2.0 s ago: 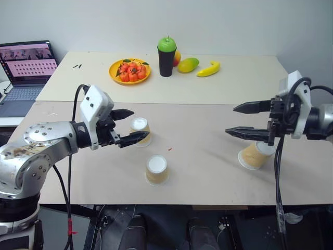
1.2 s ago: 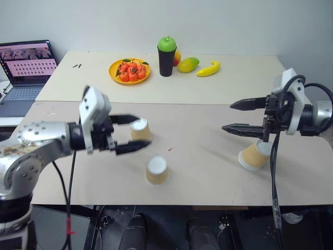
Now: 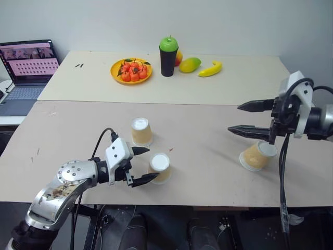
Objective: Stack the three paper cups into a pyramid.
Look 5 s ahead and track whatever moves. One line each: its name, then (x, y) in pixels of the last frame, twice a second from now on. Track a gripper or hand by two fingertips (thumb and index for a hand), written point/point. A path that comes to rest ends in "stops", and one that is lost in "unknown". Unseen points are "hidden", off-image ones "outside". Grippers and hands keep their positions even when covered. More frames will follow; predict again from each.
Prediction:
tan ribbed paper cup: (159, 168) (161, 165) (163, 163) (168, 143) (189, 127) (212, 122) (212, 131) (215, 138) (211, 151) stops
left gripper: (150, 150)/(160, 173) (156, 149)/(165, 169) (161, 147)/(170, 165) (168, 127)/(176, 146) (190, 108)/(199, 129) (213, 102)/(224, 123) (214, 112)/(224, 132) (219, 121)/(227, 140) (214, 135)/(221, 153) (212, 136)/(219, 160) (220, 133)/(226, 158)
right gripper: (237, 108)/(227, 129) (242, 106)/(231, 127) (247, 105)/(235, 126) (249, 103)/(237, 126) (249, 105)/(235, 126) (249, 106)/(234, 127) (253, 116)/(239, 138) (256, 129)/(245, 152) (262, 126)/(249, 149) (265, 124)/(251, 148) (265, 121)/(251, 144)

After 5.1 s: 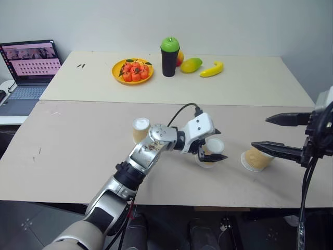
tan ribbed paper cup: (142, 132) hidden (142, 132) (142, 132) (142, 132) (142, 132) (142, 132) (144, 131) (144, 131) (145, 129) (153, 131)
left gripper: (221, 133)/(228, 157) (225, 103)/(234, 128) (176, 87)/(189, 111) (137, 97)/(155, 116) (125, 120)/(144, 134) (127, 128)/(145, 139) (134, 120)/(152, 130) (140, 111)/(156, 122) (140, 111)/(155, 122) (141, 113)/(155, 122) (151, 115)/(162, 125)
right gripper: (265, 120)/(251, 144) (263, 119)/(249, 142) (246, 114)/(236, 137) (235, 112)/(230, 136) (240, 109)/(237, 134) (244, 100)/(240, 125) (247, 97)/(242, 123) (247, 98)/(242, 124) (247, 99)/(241, 124) (247, 97)/(241, 123) (249, 96)/(242, 122)
human hand: outside (311, 215)/(309, 221) (317, 214)/(315, 230) (317, 214)/(314, 232) outside outside outside outside outside outside outside

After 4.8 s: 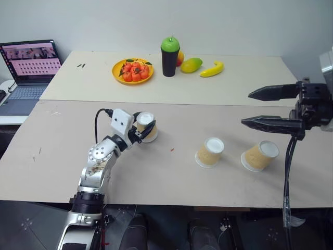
tan ribbed paper cup: (147, 127) (162, 136) (177, 145) (182, 148) (185, 150) (188, 153) stops
left gripper: (143, 112)/(156, 120) (162, 121)/(172, 133) (181, 129)/(188, 145) (186, 132)/(193, 148) (189, 134)/(196, 151) (194, 136)/(199, 155) (184, 111)/(192, 131) (174, 85)/(185, 107) (174, 94)/(183, 116) (176, 104)/(184, 127) (176, 104)/(185, 127)
right gripper: (248, 96)/(241, 121) (250, 97)/(242, 123) (253, 98)/(244, 124) (257, 101)/(247, 127) (261, 102)/(250, 128) (266, 101)/(254, 128) (268, 111)/(254, 134) (269, 120)/(255, 140) (279, 138)/(260, 153) (291, 144)/(268, 153) (291, 144)/(269, 150)

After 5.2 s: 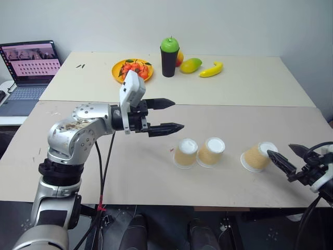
tan ribbed paper cup: (259, 156) (259, 156) (259, 156) (258, 156) (259, 133) (240, 111) (207, 130) (206, 135) stops
left gripper: (175, 104)/(185, 126) (175, 105)/(185, 127) (175, 104)/(185, 127) (175, 104)/(185, 127) (168, 111)/(179, 133) (162, 119)/(173, 140) (167, 119)/(178, 140) (168, 119)/(180, 141) (166, 118)/(178, 140) (165, 118)/(177, 140) (162, 116)/(174, 137)
right gripper: (288, 145)/(267, 151) (280, 140)/(259, 146) (274, 143)/(255, 150) (271, 144)/(252, 150) (272, 118)/(253, 126) (251, 90)/(234, 107) (211, 108)/(200, 131) (207, 112)/(199, 134) (209, 105)/(202, 129) (211, 98)/(205, 124) (238, 81)/(230, 108)

